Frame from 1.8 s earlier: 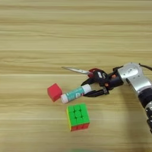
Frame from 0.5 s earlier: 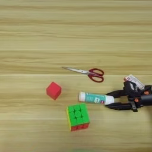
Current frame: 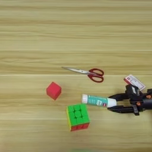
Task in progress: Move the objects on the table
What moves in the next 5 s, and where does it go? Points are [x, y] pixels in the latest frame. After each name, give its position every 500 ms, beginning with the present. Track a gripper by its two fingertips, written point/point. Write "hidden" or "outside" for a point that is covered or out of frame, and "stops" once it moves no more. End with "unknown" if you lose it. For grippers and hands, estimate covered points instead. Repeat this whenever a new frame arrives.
red-handled scissors: [87, 73] [87, 73] [87, 73] [87, 73] [87, 73] [87, 73] [87, 73] [87, 73] [90, 76] [95, 81] [99, 86]
black robot gripper: [108, 98]/[107, 109] [107, 94]/[107, 110] [107, 77]/[108, 96] [102, 58]/[97, 77] [98, 56]/[88, 72] [97, 63]/[86, 76] [95, 65]/[87, 78] [94, 67]/[87, 79] [97, 71]/[92, 83] [102, 74]/[98, 89] [106, 77]/[102, 93]

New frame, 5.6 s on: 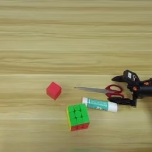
teal and white glue stick: [100, 104] [100, 105] [100, 104] [100, 102] [100, 100] stops
red block: [54, 91] [54, 91] [54, 91] [54, 91] [54, 91] [54, 91] [54, 91] [55, 87] [67, 71] [93, 64] [115, 70]
Rubik's cube: [78, 117] [78, 117] [78, 117] [78, 117] [78, 118] [79, 121] [79, 124] stops
black robot gripper: [111, 80]/[107, 99] [109, 57]/[102, 76] [92, 51]/[84, 70] [73, 60]/[66, 81] [57, 69]/[51, 91] [54, 76]/[48, 94] [51, 82]/[45, 97] [50, 80]/[45, 92] [61, 64]/[56, 73] [86, 57]/[81, 65] [110, 63]/[104, 69]

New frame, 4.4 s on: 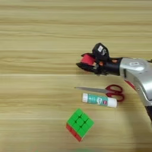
teal and white glue stick: [100, 100] [100, 100] [100, 100] [100, 100] [100, 100] [99, 101] [99, 103] [99, 106] [99, 107] [99, 105] [99, 103]
red block: [87, 62] [114, 69] [123, 74] [129, 82] [136, 89] [138, 93] [136, 95] [135, 96] stops
black robot gripper: [81, 56]/[76, 64] [108, 62]/[102, 68] [118, 67]/[111, 73] [124, 74]/[117, 80] [130, 81]/[122, 87] [132, 85]/[124, 91] [132, 88]/[122, 95] [133, 79]/[119, 88] [137, 71]/[121, 81] [143, 68]/[128, 79] [150, 66]/[136, 77]

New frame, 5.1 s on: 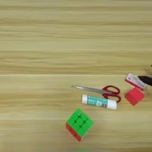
small white and red box: [136, 82] [136, 82] [136, 82] [137, 81] [136, 80] [129, 68] [114, 55] [94, 56] [78, 69] [64, 82] [63, 87]
black robot gripper: [151, 66]/[138, 77] [146, 73]/[134, 84] [142, 76]/[133, 87] [140, 77]/[133, 85] [140, 77]/[133, 84] [133, 65]/[127, 73] [117, 51]/[111, 60] [97, 52]/[92, 62] [80, 64]/[77, 75] [66, 77]/[64, 88] [64, 81]/[62, 93]

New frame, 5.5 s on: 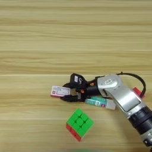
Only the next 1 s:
black robot gripper: [62, 86]/[60, 98] [61, 83]/[59, 101] [70, 59]/[63, 81]

